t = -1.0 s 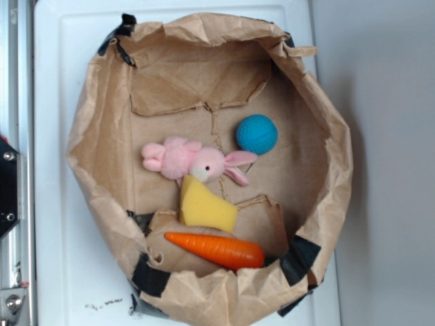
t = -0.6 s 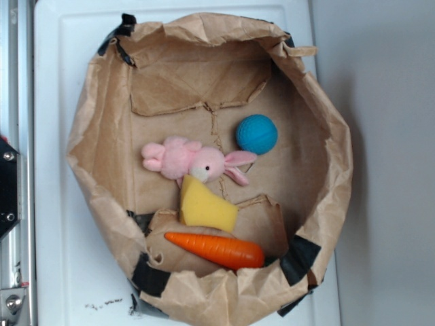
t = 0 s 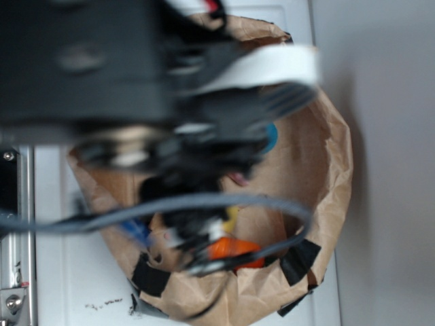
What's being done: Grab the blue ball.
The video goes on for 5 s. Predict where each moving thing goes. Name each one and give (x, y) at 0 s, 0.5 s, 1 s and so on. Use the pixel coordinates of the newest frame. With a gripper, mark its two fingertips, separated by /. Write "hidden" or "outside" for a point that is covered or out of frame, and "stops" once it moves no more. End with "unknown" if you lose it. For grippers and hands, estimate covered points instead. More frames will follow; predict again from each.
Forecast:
yellow sponge: (205, 206) (205, 206) (205, 206) (205, 206) (205, 206) (205, 206) (205, 206) (205, 206) (205, 206) (196, 202) (191, 200)
pink plush bunny: (194, 161) (194, 161) (194, 161) (194, 161) (194, 161) (194, 161) (194, 161) (194, 161) (194, 161) (182, 161) (174, 161)
robot's right gripper: (172, 132)/(187, 227) (207, 118)/(229, 207) (195, 111)/(215, 183) (205, 103)/(228, 166) (238, 100)/(268, 158) (249, 117)/(281, 175) (231, 122)/(261, 175) (239, 128)/(270, 178) (250, 134)/(279, 177) (250, 144)/(269, 175) (201, 145)/(212, 182)

